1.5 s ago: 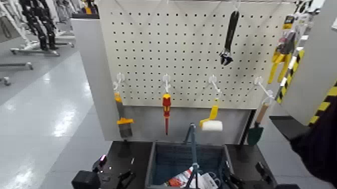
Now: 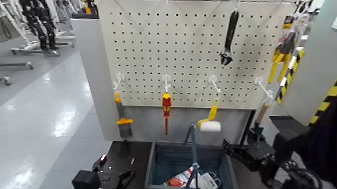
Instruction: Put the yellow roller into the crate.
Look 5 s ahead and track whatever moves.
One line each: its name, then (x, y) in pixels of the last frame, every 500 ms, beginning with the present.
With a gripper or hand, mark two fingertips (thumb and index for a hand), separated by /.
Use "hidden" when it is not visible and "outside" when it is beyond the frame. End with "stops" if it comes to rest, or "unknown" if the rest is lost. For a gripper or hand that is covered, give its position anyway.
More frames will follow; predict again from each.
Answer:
yellow paint roller: (210, 118) (213, 119) (211, 119) (210, 119) (211, 118) (213, 119) (215, 121) (214, 121) (216, 120) (221, 124) (220, 133)
robot's right gripper: (224, 143)/(249, 133) (223, 133)/(244, 120) (219, 126)/(237, 112) (214, 122)/(229, 108) (207, 117)/(218, 106) (207, 112)/(210, 110) (209, 112)/(210, 112) (209, 112)/(209, 111) (209, 111)/(209, 110) (216, 111)/(216, 111) (219, 122)/(219, 122)

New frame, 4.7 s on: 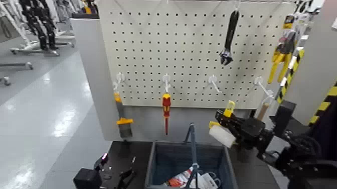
yellow paint roller: (223, 127) (218, 136) (212, 146) (207, 156) (202, 163) (198, 171) (195, 175) stops
human hand: outside outside outside outside outside outside (9, 88)/(17, 86) (8, 73)/(18, 77) (5, 59)/(22, 57) (5, 160)/(31, 157) outside
robot's right gripper: (217, 115)/(218, 115) (219, 127)/(219, 126) (211, 138)/(212, 138) (203, 143)/(203, 143) (199, 145)/(200, 144) (197, 147)/(204, 143) (201, 150)/(218, 142) (213, 151)/(235, 143) (225, 154)/(252, 149) (226, 162)/(257, 158) (228, 169)/(261, 167)

